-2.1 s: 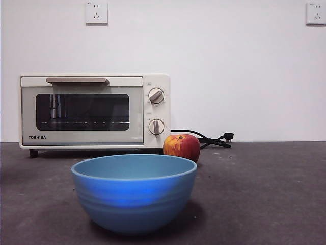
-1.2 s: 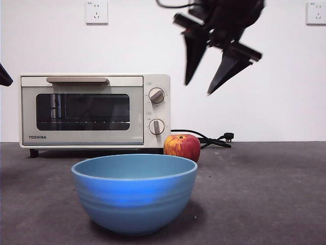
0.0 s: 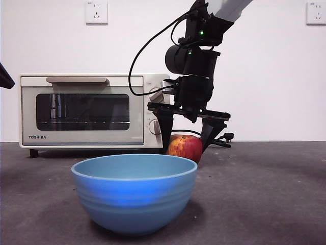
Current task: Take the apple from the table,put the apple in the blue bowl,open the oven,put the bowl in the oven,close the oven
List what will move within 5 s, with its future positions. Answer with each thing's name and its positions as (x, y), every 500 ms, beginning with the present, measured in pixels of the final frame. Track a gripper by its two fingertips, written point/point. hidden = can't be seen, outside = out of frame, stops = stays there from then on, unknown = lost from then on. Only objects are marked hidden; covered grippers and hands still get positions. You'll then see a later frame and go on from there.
red and yellow apple: (184, 150) (185, 100) (131, 88) (137, 157) (140, 175) (141, 182) stops
oven door with glass window: (82, 111) (82, 111) (82, 111) (82, 111) (82, 111) (82, 111) (82, 111) (82, 111) (82, 111) (77, 112) (71, 124)
left gripper: (11, 88)/(14, 84) (8, 91)/(12, 87) (7, 92)/(11, 88) (5, 94)/(9, 90) (6, 93)/(9, 90) (24, 77)/(28, 74) (66, 45)/(68, 44) (74, 77)/(77, 76) (71, 80)/(74, 78) (69, 85)/(71, 84) (65, 116)/(68, 114)
right gripper: (166, 152)/(200, 154) (165, 100)/(205, 99) (101, 88)/(160, 88) (101, 166)/(168, 152) (96, 180)/(171, 166) (124, 128)/(183, 119) (206, 12)/(210, 15) (223, 8)/(228, 11) (219, 7)/(224, 10) stops

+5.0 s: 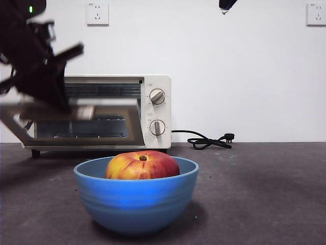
red and yellow apple: (141, 182) (141, 182) (141, 182) (141, 182) (141, 182) (141, 181) (126, 160) (84, 99) (98, 97) (108, 99) (110, 107)
blue bowl: (134, 193) (134, 193) (134, 193) (134, 193) (134, 193) (134, 193) (122, 170) (81, 104) (96, 100) (105, 102) (107, 110)
oven door with glass window: (71, 123) (65, 151) stops
left gripper: (66, 113)/(69, 112) (45, 157)/(49, 156) (43, 151)/(47, 150) outside outside outside outside outside outside outside outside
right gripper: (221, 7)/(225, 10) (219, 8)/(223, 11) (202, 36)/(207, 39) (173, 134)/(185, 135) (168, 157)/(188, 155) (173, 165)/(183, 164) (166, 144)/(174, 141) (116, 98)/(119, 102) (122, 98)/(124, 104) (129, 102)/(131, 108) (129, 108)/(133, 115)

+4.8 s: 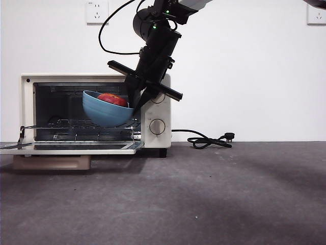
blue bowl: (108, 109) (106, 111) stops
right gripper: (131, 109)/(132, 115) (127, 106)/(133, 114) (124, 104)/(134, 113) (127, 96)/(138, 102) (140, 69)/(152, 75) (148, 48)/(154, 49) outside outside outside outside outside

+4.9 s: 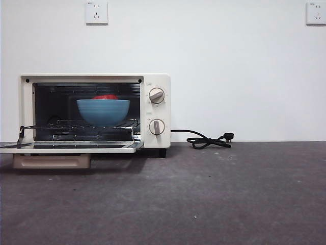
blue bowl: (103, 113) (106, 108) (109, 109) stops
oven door with glass window: (66, 150) (69, 137) (78, 119) (83, 111) stops
left gripper: outside outside (28, 77)/(30, 76) (23, 53)/(26, 51) outside outside outside outside outside outside outside

